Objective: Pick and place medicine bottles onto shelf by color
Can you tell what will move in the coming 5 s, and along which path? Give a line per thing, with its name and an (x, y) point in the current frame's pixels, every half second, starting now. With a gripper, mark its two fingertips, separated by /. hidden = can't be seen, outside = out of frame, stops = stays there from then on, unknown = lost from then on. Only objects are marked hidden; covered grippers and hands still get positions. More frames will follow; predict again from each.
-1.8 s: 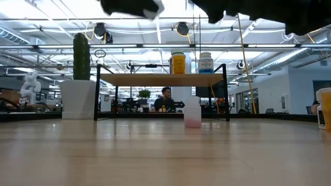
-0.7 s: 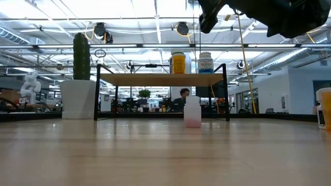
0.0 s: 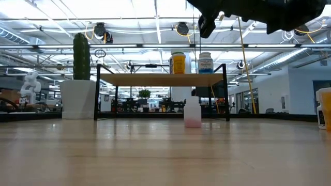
white bottle cap: hidden (200, 36) (196, 57) (200, 84) (190, 86) (193, 92) (195, 97) stops
robot's left gripper: outside (170, 41)/(180, 30) (186, 60)/(194, 52) (160, 88)/(165, 86) (117, 121)/(119, 124) (121, 120)/(124, 122) (121, 120)/(124, 122) (121, 120)/(124, 122) (122, 120)/(124, 122) (120, 120)/(123, 122) (142, 109)/(146, 109)
robot's right gripper: outside (200, 42)/(197, 45) (198, 71)/(194, 69) (207, 91)/(199, 89) (201, 92)/(191, 90) (204, 100)/(194, 98) (204, 103)/(194, 101) (209, 104)/(193, 101) (213, 78)/(195, 76) (196, 35)/(195, 36) (194, 61)/(194, 61)

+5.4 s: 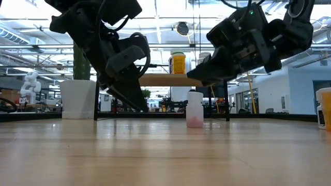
white bottle cap: (195, 97) (195, 97) (193, 97) (184, 98) (188, 99) (191, 99) (192, 99) (192, 99) (192, 99) (189, 91) (181, 72)
translucent bottle with pink pills: (195, 113) (195, 113) (193, 113) (185, 113) (188, 113) (191, 113) (192, 113) (192, 113) (192, 113) (190, 105) (181, 84)
robot's left gripper: (142, 110)/(146, 110) (142, 109)/(147, 109) (142, 109)/(147, 109) (142, 110)/(146, 110) (142, 109)/(146, 110) (172, 83)/(182, 77) (184, 89)/(196, 87) (191, 100)/(200, 102) (193, 104)/(201, 106) (194, 105)/(199, 106) (183, 74)/(187, 72)
robot's right gripper: (187, 76)/(187, 76) (186, 87)/(186, 87) (188, 92)/(188, 92) (187, 109)/(187, 109) (186, 105)/(185, 105) (186, 70)/(180, 75) (202, 27)/(191, 37) (216, 19)/(204, 29) (216, 19)/(205, 29) (216, 18)/(204, 28) outside/(208, 12)

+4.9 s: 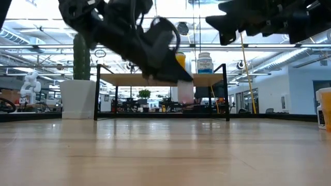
white bottle cap: (185, 76) (165, 52) (163, 60) (161, 67) stops
translucent bottle with pink pills: (185, 89) (165, 61) (163, 68) (161, 73) stops
amber pill bottle with white lid: (328, 109) (328, 109) (328, 109) (328, 109) (328, 109) (328, 109) (328, 109) (328, 109) (328, 109) (328, 110) (321, 93)
robot's left gripper: (188, 84)/(193, 82) (167, 56)/(171, 55) (159, 59)/(162, 58) (160, 72)/(164, 71) (157, 72)/(164, 71) (165, 36)/(173, 29) (225, 27)/(237, 14) (302, 66)/outside (323, 88)/outside (320, 99)/outside (324, 97)/outside
robot's right gripper: (217, 7)/(205, 19) outside outside outside/(211, 2) (216, 10)/(207, 20) (258, 56)/(242, 58) (323, 61)/(299, 70) (281, 65)/(272, 66) (249, 36)/(247, 43) (240, 21)/(237, 28) (238, 16)/(235, 23)

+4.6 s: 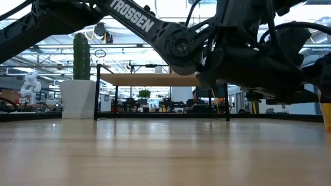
amber pill bottle with white lid: (328, 110) (319, 89) (288, 73) (225, 62) (161, 52) (157, 68) stops
robot's left gripper: (319, 96)/outside (325, 95)/outside (271, 51)/(290, 47) (198, 32)/(210, 31) (158, 47)/(166, 45) (155, 68)/(162, 67) (153, 67)/(165, 64) (156, 37)/(169, 28) (160, 20)/(174, 6) (158, 19)/(172, 7) (157, 21)/(171, 10)
robot's right gripper: (239, 18)/(236, 25) (238, 16)/(235, 23) (249, 1)/(243, 12) (262, 2)/(253, 14) outside/(249, 4) outside/(249, 6) (256, 1)/(249, 13) (309, 64)/(296, 70) outside outside/(321, 116) outside

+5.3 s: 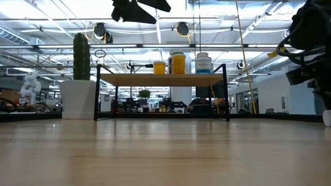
small white medicine bottle: (329, 118) (254, 59) (212, 21) (205, 15) (200, 22) (198, 27) (195, 33) (187, 34) (165, 38) (158, 56) (159, 66)
robot's left gripper: (157, 21)/(170, 11) (182, 30)/(195, 17) (191, 28)/(204, 14) (192, 29)/(204, 15) (196, 39)/(210, 26) (199, 42)/(207, 34) (199, 42)/(206, 36) (186, 42)/(195, 38) (168, 45)/(175, 43) (156, 60)/(162, 57) (157, 72)/(165, 69)
robot's right gripper: outside (234, 39)/(226, 44) (200, 25)/(199, 27) (204, 3)/(201, 12) (198, 11)/(197, 20) (198, 17)/(197, 26) (197, 26)/(196, 34) (207, 20)/(210, 27) (227, 13)/(228, 20) (227, 11)/(229, 17) (226, 7)/(228, 14)

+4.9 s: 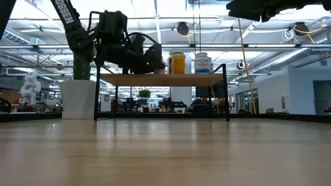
amber pill bottle with white lid: hidden hidden hidden hidden hidden hidden (330, 107) (316, 109) (306, 110) (255, 116) (241, 118)
robot's left gripper: (157, 71)/(165, 68) (156, 71)/(166, 68) (152, 53)/(163, 48) (174, 47)/(180, 36) (256, 64)/(294, 56) (329, 65)/outside (327, 74)/outside (301, 88)/outside (303, 92)/outside (243, 55)/(263, 53) (199, 63)/(212, 62)
robot's right gripper: (226, 7)/(228, 14) (227, 11)/(228, 17) (295, 44)/(266, 58) outside outside outside outside outside/(303, 101) outside/(298, 106) (294, 95)/(269, 94) (273, 73)/(258, 87)

